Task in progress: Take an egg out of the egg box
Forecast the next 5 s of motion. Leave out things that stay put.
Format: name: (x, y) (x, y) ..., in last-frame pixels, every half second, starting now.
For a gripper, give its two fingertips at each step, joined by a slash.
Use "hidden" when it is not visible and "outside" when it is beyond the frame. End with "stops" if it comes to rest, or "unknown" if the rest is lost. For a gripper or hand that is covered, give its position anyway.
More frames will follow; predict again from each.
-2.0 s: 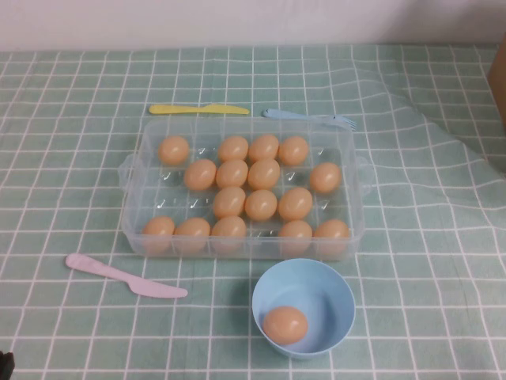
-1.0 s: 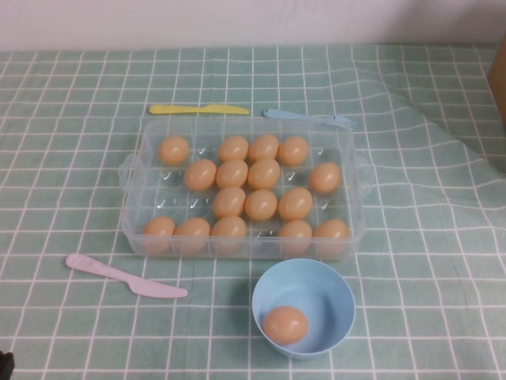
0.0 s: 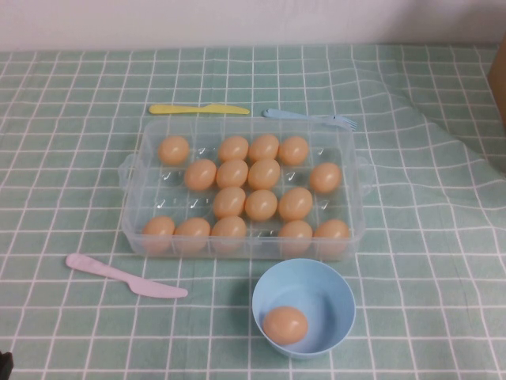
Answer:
robot's right gripper: outside outside outside (374, 239)/(374, 239) (318, 208)/(320, 207) (305, 210)/(330, 201) (289, 211)/(322, 206) (282, 212)/(314, 208) (277, 228)/(311, 224) (275, 234)/(308, 231) (275, 238)/(308, 235)

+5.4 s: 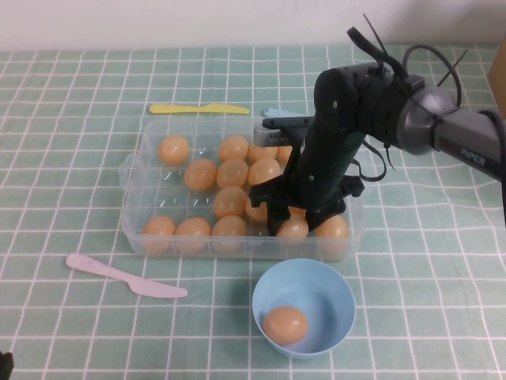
brown egg: (292, 231) (307, 250) (322, 269) (338, 288) (325, 298) (318, 306) (322, 312) (325, 319) stops
robot's right gripper: (273, 230)/(303, 227) (280, 197)/(312, 193) (303, 228)/(339, 214) (313, 288)/(347, 273) (298, 303)/(329, 286) (297, 311)/(328, 294) (297, 312)/(329, 294) (296, 311)/(332, 291) (350, 285)/(351, 284) (455, 320)/(455, 320) (477, 312)/(477, 312)

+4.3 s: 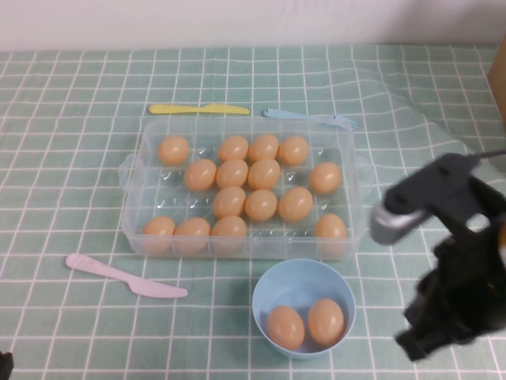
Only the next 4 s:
robot's right gripper: (414, 316)/(414, 316) (485, 306)/(485, 306) (499, 295)/(499, 295) outside outside outside outside stops

